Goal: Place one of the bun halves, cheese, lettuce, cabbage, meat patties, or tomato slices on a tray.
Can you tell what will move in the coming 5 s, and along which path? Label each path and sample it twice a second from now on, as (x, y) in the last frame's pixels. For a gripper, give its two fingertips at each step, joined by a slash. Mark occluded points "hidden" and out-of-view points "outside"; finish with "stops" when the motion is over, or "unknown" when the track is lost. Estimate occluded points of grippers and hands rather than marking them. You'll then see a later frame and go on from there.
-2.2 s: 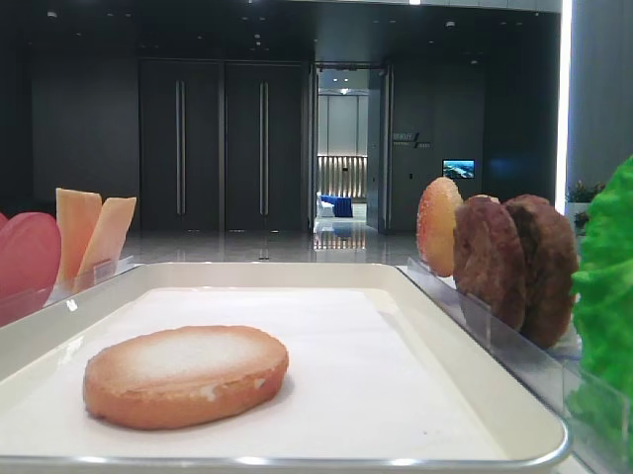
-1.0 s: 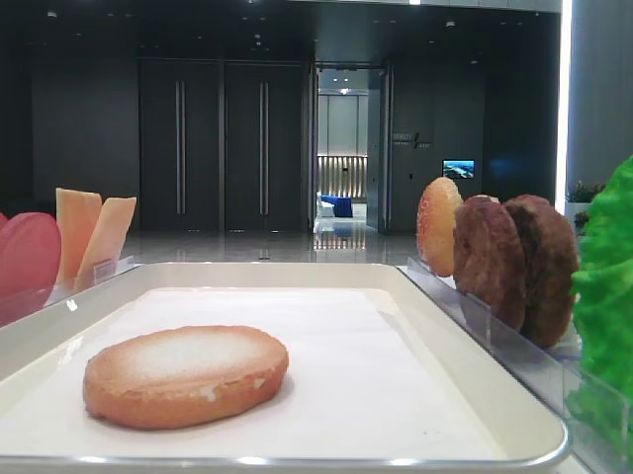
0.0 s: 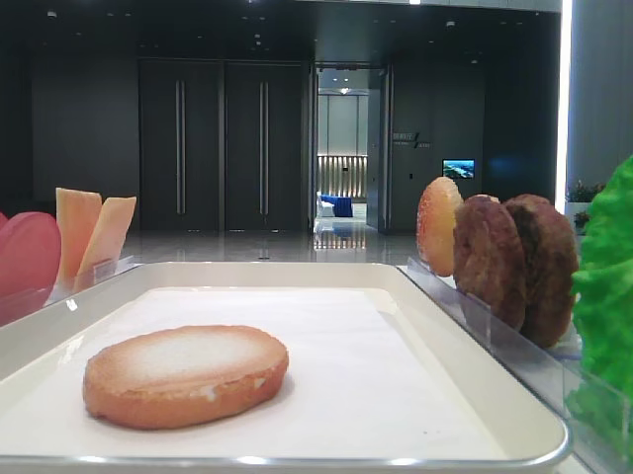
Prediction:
black robot gripper: outside outside outside outside outside outside outside outside (608, 95)/(631, 95) (609, 127)/(631, 127) (610, 159)/(631, 159)

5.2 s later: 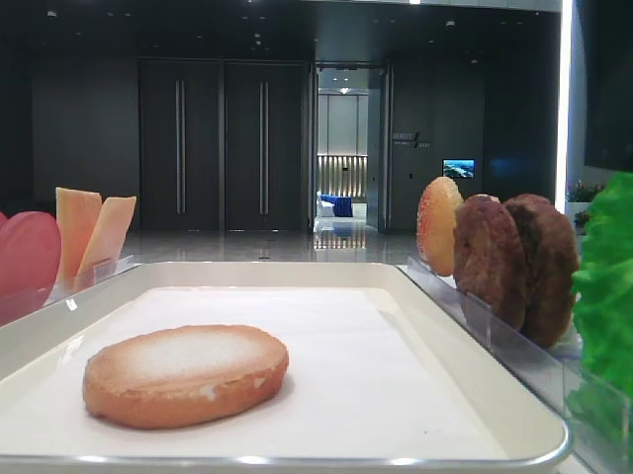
green lettuce leaf: (631, 280) (631, 277) (631, 272) (631, 267) (621, 176) (617, 131) (601, 87) (498, 54) (268, 48) (49, 72) (149, 120)
black robot gripper: (610, 170)/(631, 170) outside outside outside outside outside outside outside outside outside (183, 35)/(201, 56)

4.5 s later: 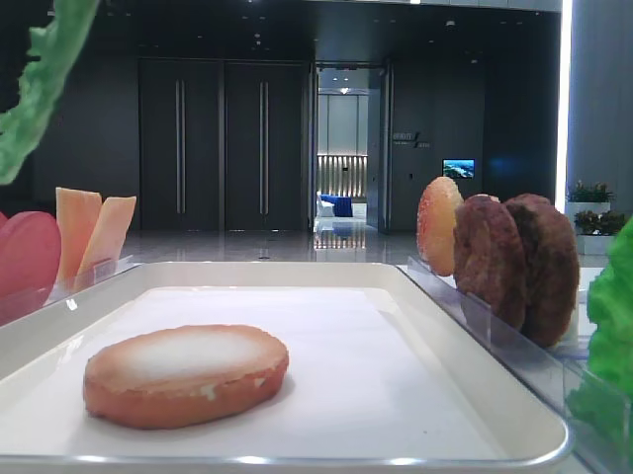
green lettuce leaf: (41, 73) (154, 122) (111, 124) (94, 124) (141, 140) (145, 188) (148, 237) (149, 266) (147, 278) (150, 296) (160, 314)
toasted bottom bun half: (186, 376) (186, 376) (186, 376) (186, 376) (186, 376) (186, 376) (186, 376) (177, 378) (161, 382) (153, 384) (153, 384)
black robot gripper: outside (183, 35)/(201, 56) (150, 35)/(167, 58) (143, 38)/(159, 63) (187, 63)/(203, 86) (190, 112)/(206, 134) (193, 160)/(210, 182) (196, 191)/(213, 211) (198, 205)/(215, 225) (199, 212)/(222, 238) (191, 202)/(246, 256)

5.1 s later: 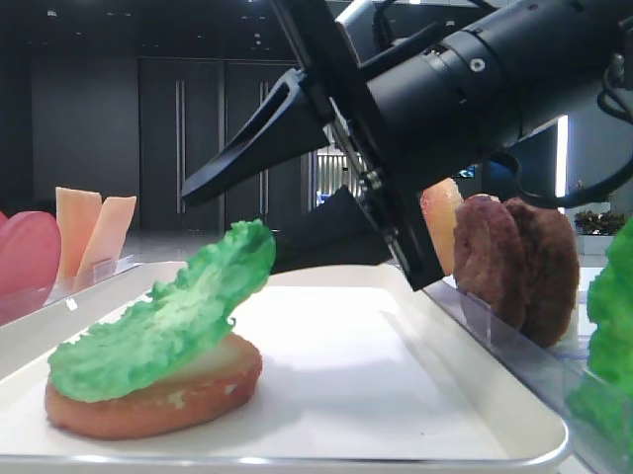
green lettuce leaf: (164, 317) (179, 345) (181, 352) stops
black robot gripper: (185, 195)/(259, 263) (199, 191)/(293, 278) outside outside outside outside outside outside outside outside outside

